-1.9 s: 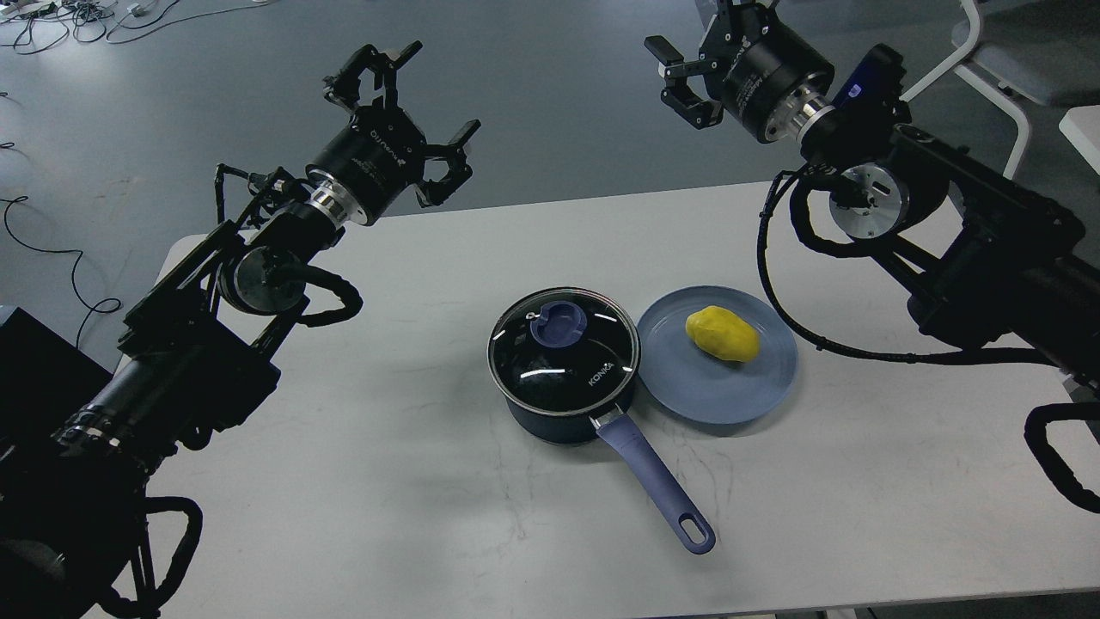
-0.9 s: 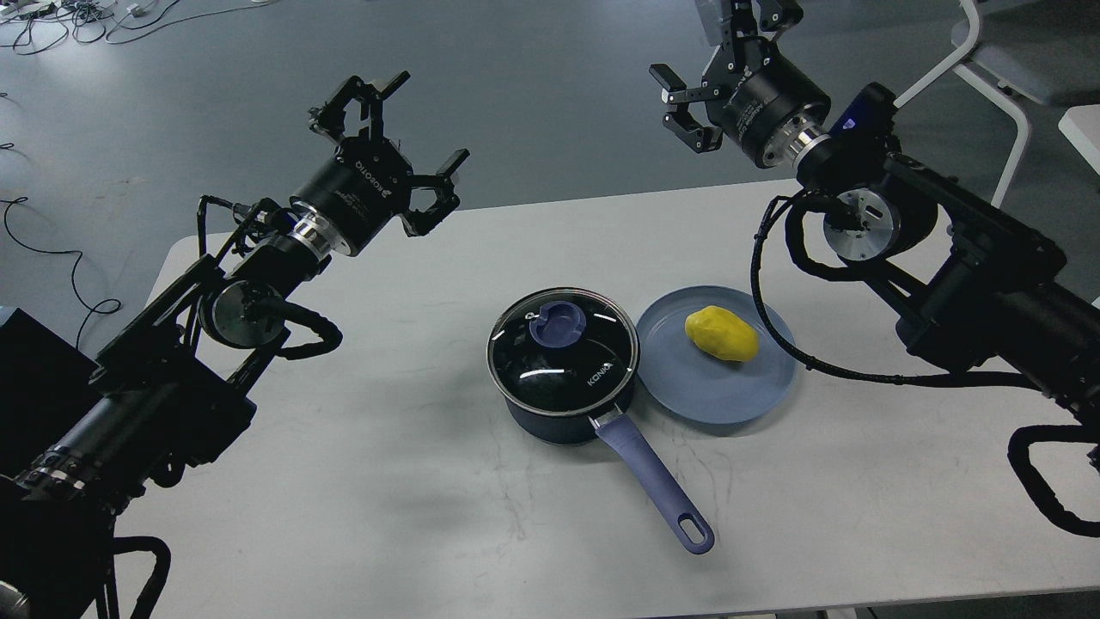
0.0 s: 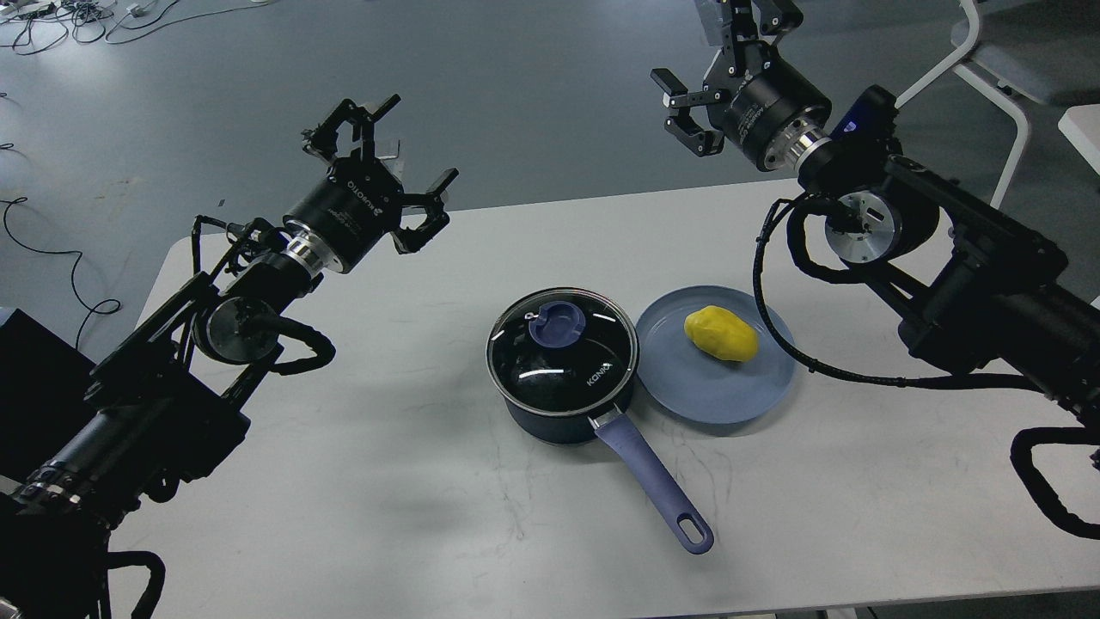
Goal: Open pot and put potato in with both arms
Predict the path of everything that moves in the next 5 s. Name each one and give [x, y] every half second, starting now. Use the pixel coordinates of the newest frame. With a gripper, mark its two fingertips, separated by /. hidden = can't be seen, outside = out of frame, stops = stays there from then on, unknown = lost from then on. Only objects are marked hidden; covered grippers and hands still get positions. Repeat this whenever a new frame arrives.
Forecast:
robot's left gripper: [394, 96]/[450, 162] [314, 46]/[349, 115] [358, 28]/[348, 73] [490, 187]/[441, 158] [656, 314]/[616, 238] [649, 329]/[610, 265] [621, 338]/[582, 278] [611, 355]/[573, 296] [590, 340]/[551, 294] [584, 347]/[553, 309] [575, 334]/[561, 317]
robot's right gripper: outside/[652, 65] outside/[693, 65] [831, 3]/[769, 81] [857, 29]/[796, 105] [855, 30]/[796, 105] [875, 25]/[815, 101] [870, 29]/[812, 105] [870, 33]/[813, 109] [869, 40]/[812, 115] [862, 47]/[808, 122] [862, 49]/[808, 124]

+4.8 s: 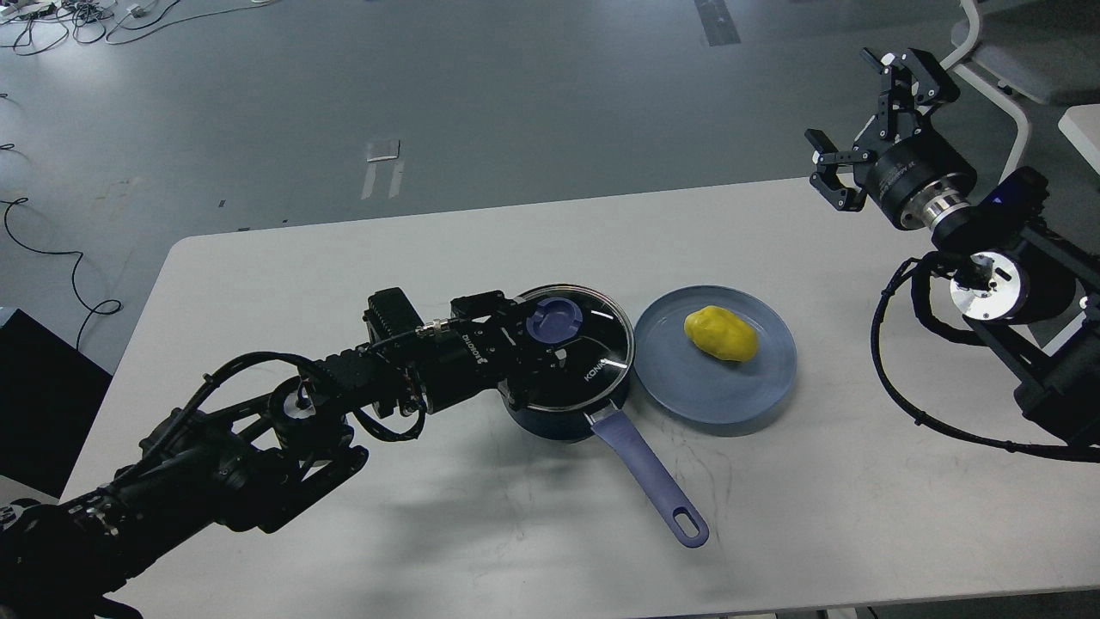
glass lid with blue knob: [559, 346] [544, 326] [497, 329] [402, 364] [360, 387] [376, 393] stops
robot's left gripper: [581, 335]/[567, 318] [578, 316]/[563, 299] [472, 286]/[456, 271] [356, 341]/[338, 329] [377, 372]/[358, 361] [398, 379]/[369, 363] [403, 380]/[352, 360] [371, 220]/[335, 232] [338, 72]/[354, 137] [331, 87]/[346, 150] [330, 98]/[344, 160]
robot's right gripper: [862, 49]/[808, 124] [862, 49]/[808, 123] [860, 43]/[806, 118] [856, 46]/[802, 121] [854, 50]/[801, 125] [861, 48]/[808, 124] [872, 52]/[820, 127] [825, 51]/[787, 129] [698, 240]/[738, 229] [695, 307]/[735, 274] [713, 346]/[749, 309]

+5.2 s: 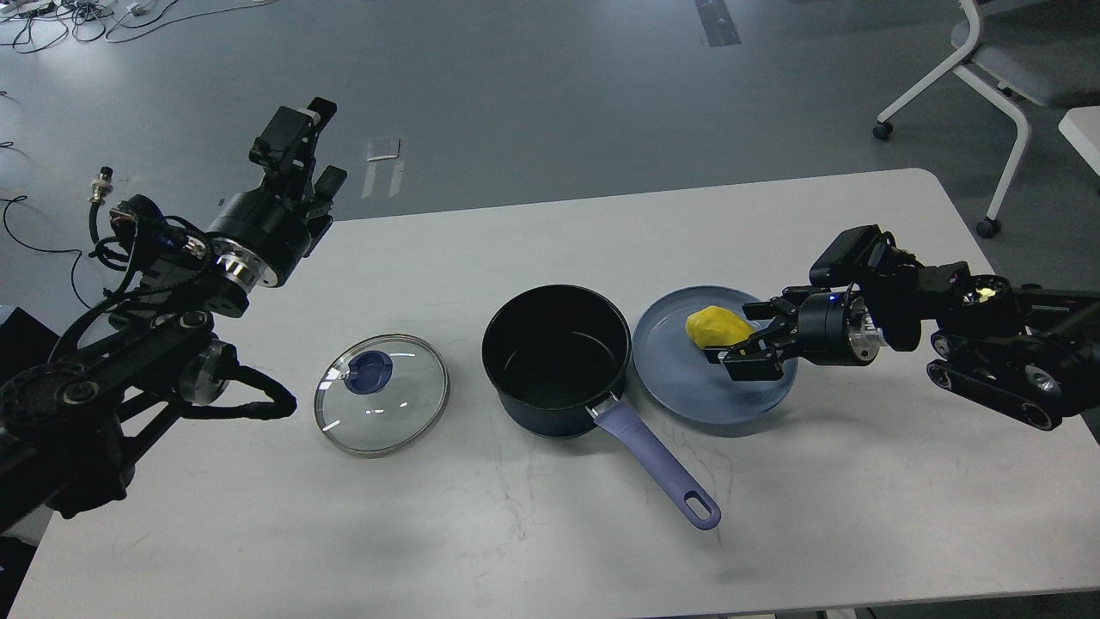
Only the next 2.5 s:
yellow potato: [722, 334] [717, 335] [629, 257] [599, 301] [570, 345] [540, 356]
robot's left gripper: [325, 101]/[339, 163] [325, 117]/[338, 178] [325, 112]/[338, 172] [315, 116]/[330, 178] [294, 109]/[318, 177] [274, 106]/[320, 176]
robot's right gripper: [707, 359]/[739, 324] [706, 350]/[716, 339] [582, 284]/[591, 268] [512, 354]/[541, 296] [471, 215]/[520, 196] [672, 1]/[644, 86]

